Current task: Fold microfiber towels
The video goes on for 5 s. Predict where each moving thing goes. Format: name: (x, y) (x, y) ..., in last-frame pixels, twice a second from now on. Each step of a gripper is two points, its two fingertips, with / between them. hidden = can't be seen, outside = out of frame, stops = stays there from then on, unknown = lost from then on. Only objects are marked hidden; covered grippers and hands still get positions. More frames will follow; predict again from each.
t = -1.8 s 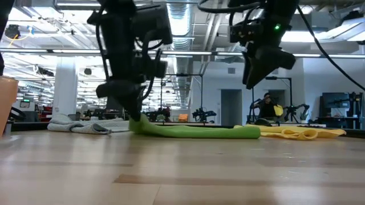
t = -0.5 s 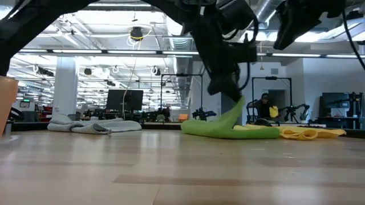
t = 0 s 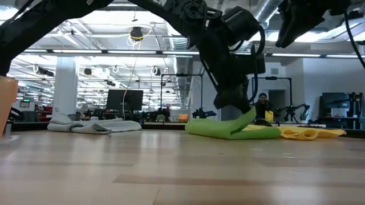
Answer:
green microfiber towel: (232, 128) (235, 128) (237, 130) stops
robot's left gripper: (250, 111)/(250, 111) (261, 108)/(261, 109) (259, 105)/(259, 111) (209, 119)/(208, 120) (182, 110)/(181, 109) (174, 82)/(175, 82) (140, 76)/(145, 76) (183, 107)/(192, 101) (199, 135)/(208, 127) (199, 139)/(208, 133) (204, 132)/(212, 126)
robot's right gripper: (282, 47)/(277, 46) (282, 47)/(277, 46) (282, 47)/(277, 46) (283, 48)/(278, 47) (288, 46)/(282, 45) (292, 55)/(285, 52) (293, 54)/(285, 51) (287, 50)/(280, 48) stops

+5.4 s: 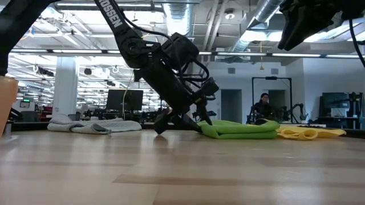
green microfiber towel: (238, 130) (237, 129) (233, 127) (192, 106) (148, 60) (86, 13) hidden hidden hidden hidden hidden
robot's left gripper: (202, 130)/(210, 125) (207, 126)/(207, 126) (211, 111)/(211, 111) (190, 74)/(190, 74) (158, 21)/(158, 21) outside outside outside stops
robot's right gripper: (286, 50)/(279, 48) (286, 50)/(279, 48) (285, 49)/(279, 48) (279, 44)/(273, 44) (264, 31)/(260, 33) (254, 19)/(251, 23) (251, 14)/(248, 19) outside stops

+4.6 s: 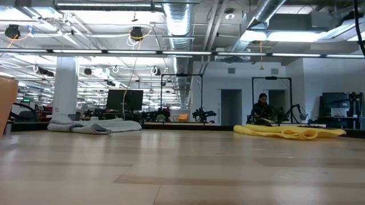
robot's left gripper: outside outside outside outside outside outside outside outside (32, 48)/(30, 44) (47, 76)/(47, 77) (46, 76)/(45, 77)
robot's right gripper: outside outside outside outside outside outside outside outside outside (178, 47)/(176, 47) (117, 95)/(118, 91)

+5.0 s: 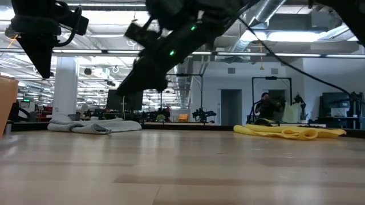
gray waffle-weave towel: (93, 126) (93, 126) (93, 126) (93, 126) (93, 126) (93, 126) (97, 126) (119, 121) (140, 120) (158, 118) (158, 118)
robot's left gripper: (46, 76)/(45, 77) (45, 76)/(46, 78) (45, 76)/(47, 77) (57, 76)/(59, 77) (63, 75)/(66, 76) (65, 75)/(68, 76) (65, 75)/(68, 75) (85, 74)/(87, 75) (106, 84)/(105, 87) (122, 93)/(121, 95) (125, 106)/(126, 105)
robot's right gripper: (117, 95)/(118, 91) (106, 127)/(110, 121) (103, 126)/(106, 122) (107, 126)/(111, 122) (102, 135)/(105, 130) (108, 137)/(111, 134) (125, 133)/(125, 132) (158, 98)/(158, 98) (199, 82)/(199, 81) (208, 70)/(207, 70) (207, 69)/(207, 69)

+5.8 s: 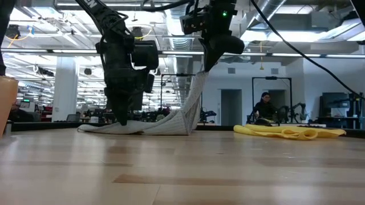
gray waffle-weave towel: (159, 118) (159, 116) (160, 113) (153, 112) (145, 110) (126, 119) (120, 116) (115, 118) (116, 120) (117, 123) (125, 128)
robot's left gripper: (124, 127)/(123, 125) (133, 130)/(132, 130) (132, 114)/(132, 114) (107, 91)/(107, 91) (79, 92)/(79, 92) (66, 99)/(66, 99) (64, 104)/(64, 104) (59, 100)/(59, 100) (54, 105)/(54, 105) (60, 105)/(60, 105) (34, 104)/(31, 100)
robot's right gripper: (207, 70)/(207, 70) (207, 71)/(207, 71) (221, 68)/(220, 68) (237, 70)/(237, 70) (250, 84)/(250, 83) (239, 95)/(239, 94) (209, 96)/(209, 95) (203, 95)/(203, 95) (226, 100)/(226, 100) (229, 103)/(228, 103) (233, 104)/(227, 101)

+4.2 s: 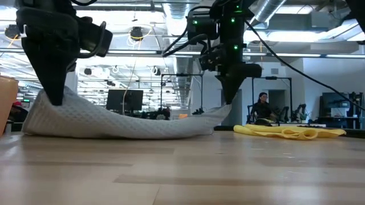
gray waffle-weave towel: (117, 121) (117, 124) (131, 131) stops
robot's left gripper: (55, 105)/(55, 105) (57, 104)/(57, 103) (54, 105)/(51, 103) (68, 108)/(69, 106) (32, 102)/(30, 103) (53, 106)/(58, 99) (60, 116)/(67, 107) (65, 132)/(73, 124) (80, 122)/(86, 112) (78, 129)/(85, 120) (83, 125)/(83, 124)

